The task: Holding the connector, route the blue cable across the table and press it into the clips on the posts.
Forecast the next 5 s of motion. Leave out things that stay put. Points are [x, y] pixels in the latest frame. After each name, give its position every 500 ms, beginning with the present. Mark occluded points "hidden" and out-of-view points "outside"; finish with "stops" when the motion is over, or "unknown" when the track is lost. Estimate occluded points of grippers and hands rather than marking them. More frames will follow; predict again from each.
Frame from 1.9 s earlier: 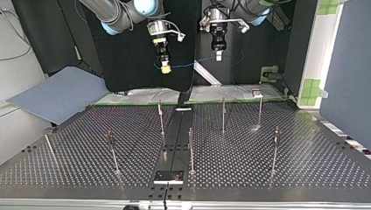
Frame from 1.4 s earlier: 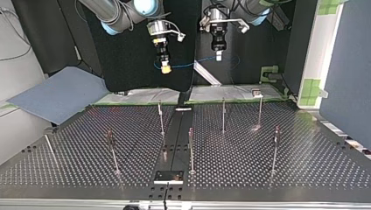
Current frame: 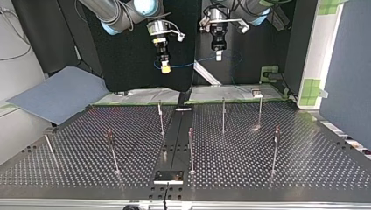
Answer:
blue cable: [203, 60] [203, 60] [203, 60] [203, 60] [203, 60] [205, 59] [209, 55] [210, 55] [212, 65] [218, 72] [227, 77]
robot's left gripper: [219, 60] [219, 60] [219, 60] [219, 60] [219, 60] [220, 60] [228, 57] [229, 56] [236, 63] [249, 73] [263, 80]
robot's right gripper: [167, 69] [167, 69] [167, 69] [167, 69] [167, 69] [167, 69] [172, 64] [172, 63] [177, 77] [186, 82] [194, 86]

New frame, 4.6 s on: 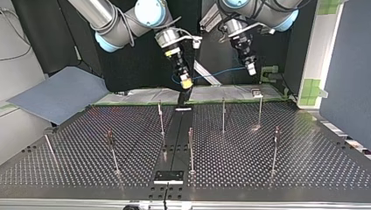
blue cable: [220, 73] [229, 78] [235, 86] [242, 95] [248, 104] [253, 113] [258, 123] [261, 129] [264, 130] [266, 134] [265, 134]
robot's left gripper: [253, 73] [263, 82] [268, 91] [278, 102] [285, 112] [292, 119] [295, 129] [299, 134] [304, 142] [309, 147] [304, 146]
robot's right gripper: [188, 82] [196, 86] [201, 94] [205, 101] [211, 110] [218, 120] [222, 133] [228, 140] [227, 136] [223, 139] [222, 139]

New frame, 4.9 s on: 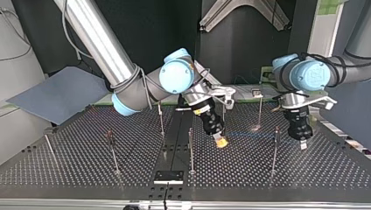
blue cable: [265, 134] [265, 135] [263, 131] [261, 130] [258, 132] [256, 133] [254, 133] [254, 133] [251, 135] [250, 131] [250, 123]
robot's left gripper: [304, 148] [305, 139] [301, 132] [292, 115] [283, 115] [275, 120] [268, 127] [262, 135] [260, 139] [260, 138] [260, 128]
robot's right gripper: [222, 139] [221, 139] [221, 139] [221, 139] [219, 140] [216, 140] [216, 140] [216, 139] [213, 141] [212, 141] [214, 137]

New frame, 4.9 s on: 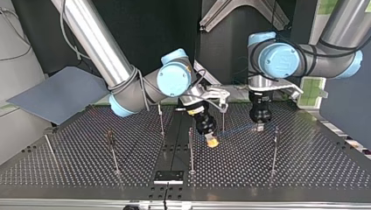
blue cable: [250, 125] [248, 113] [245, 100] [242, 88] [242, 90] [241, 95] [242, 100] [241, 106] [239, 109] [238, 110] [238, 105]
robot's left gripper: [261, 130] [255, 117] [245, 98] [236, 85] [234, 91] [235, 96] [237, 102] [239, 109] [243, 120] [243, 118] [243, 109]
robot's right gripper: [213, 138] [211, 128] [207, 112] [203, 98] [200, 98] [198, 100] [194, 103] [193, 107] [190, 111] [186, 112] [185, 111]

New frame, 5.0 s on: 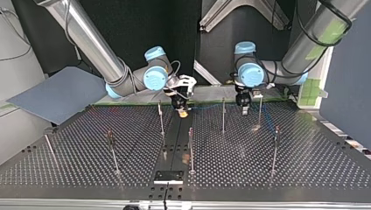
blue cable: [238, 105] [237, 104] [235, 104] [234, 104] [232, 104] [232, 104] [232, 104] [231, 105] [228, 106] [225, 107] [221, 110]
robot's left gripper: [243, 109] [235, 99] [220, 93] [212, 97] [208, 104] [206, 107] [206, 105] [204, 108] [206, 112] [204, 114] [208, 117]
robot's right gripper: [185, 111] [184, 110] [179, 111] [176, 112] [176, 113] [175, 113] [175, 113] [174, 114] [167, 120] [162, 114] [159, 117]

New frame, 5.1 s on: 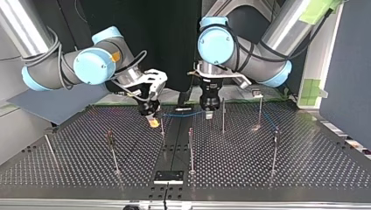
blue cable: [220, 110] [218, 116] [220, 122] [221, 127] [220, 129] [219, 128] [218, 123] [218, 118] [215, 114] [213, 113] [211, 112]
robot's left gripper: [209, 118] [212, 127] [211, 136] [210, 145] [215, 151] [214, 146] [211, 139] [212, 127] [202, 120] [183, 117] [178, 122]
robot's right gripper: [157, 118] [150, 124] [147, 128] [148, 135] [140, 140] [139, 140] [139, 140] [140, 139] [136, 140] [132, 141] [130, 141]

